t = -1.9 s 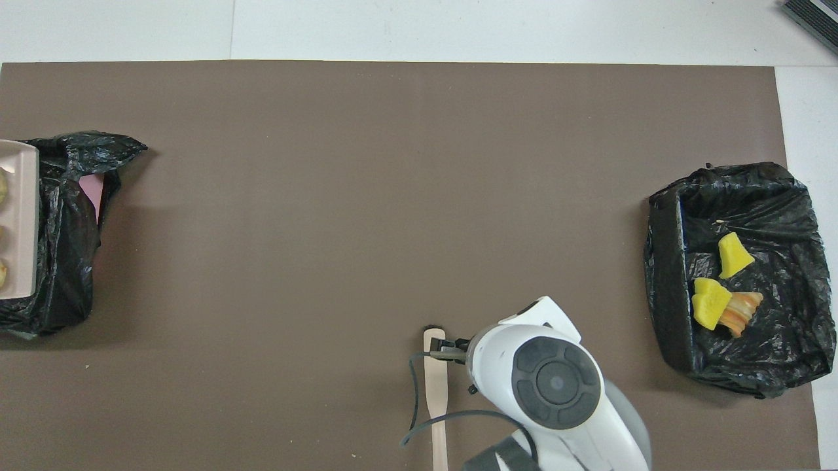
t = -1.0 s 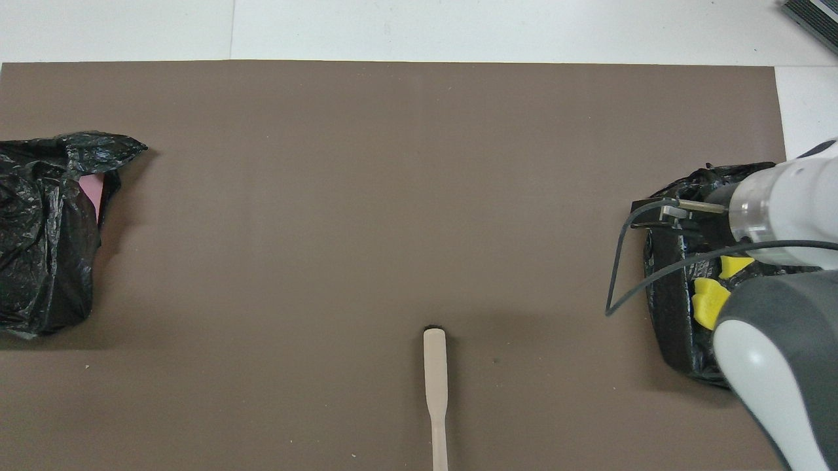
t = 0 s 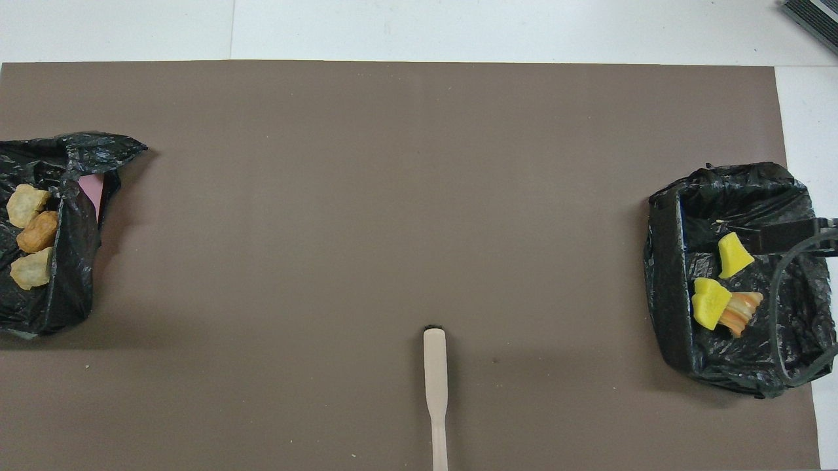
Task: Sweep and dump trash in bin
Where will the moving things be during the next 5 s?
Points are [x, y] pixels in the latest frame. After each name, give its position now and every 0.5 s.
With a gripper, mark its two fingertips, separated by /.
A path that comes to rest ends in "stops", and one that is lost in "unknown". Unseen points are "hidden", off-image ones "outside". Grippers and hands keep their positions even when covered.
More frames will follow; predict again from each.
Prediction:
pale pink dustpan: hidden hidden hidden hidden hidden hidden [7, 207] [44, 193] [122, 187] [219, 196] [273, 191]
robot's left gripper: outside outside outside outside outside outside outside outside [97, 269]/[71, 265] [206, 281]/[183, 279] [273, 270]/[251, 269]

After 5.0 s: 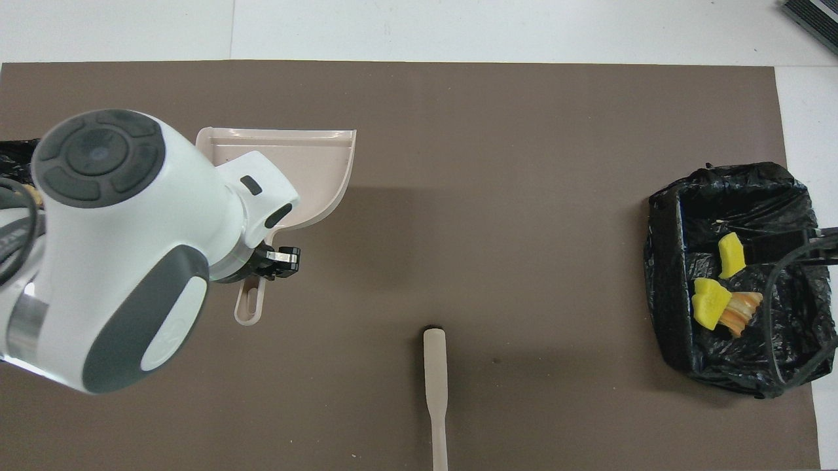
pale pink dustpan: [274, 191] [336, 185] [388, 190] [411, 200] stops
robot's left gripper: [274, 270]/[252, 269] [358, 255]/[339, 255] [393, 249]/[376, 249] [421, 257]/[401, 256] [418, 240]/[364, 242] [356, 209]/[299, 208] [268, 196]/[206, 192] [179, 193]/[114, 189] [52, 193]/outside [35, 199]/outside [44, 198]/outside

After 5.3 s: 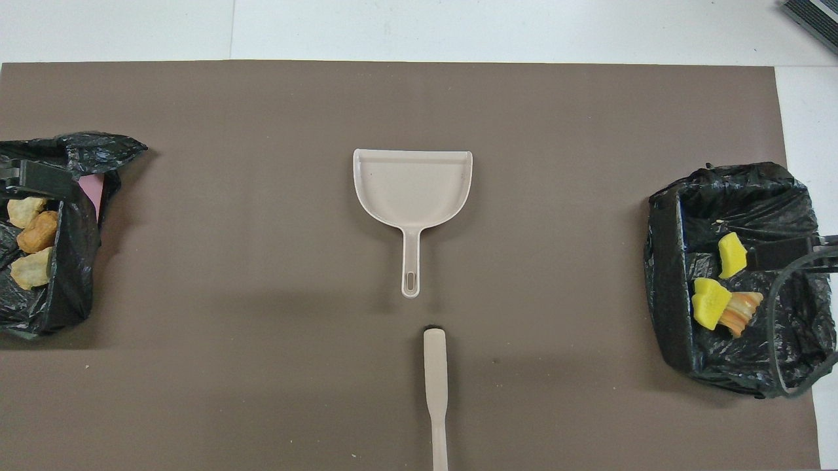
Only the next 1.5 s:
robot's left gripper: [68, 192]/outside [74, 210]/outside [81, 214]/[4, 213] [81, 223]/[4, 222]

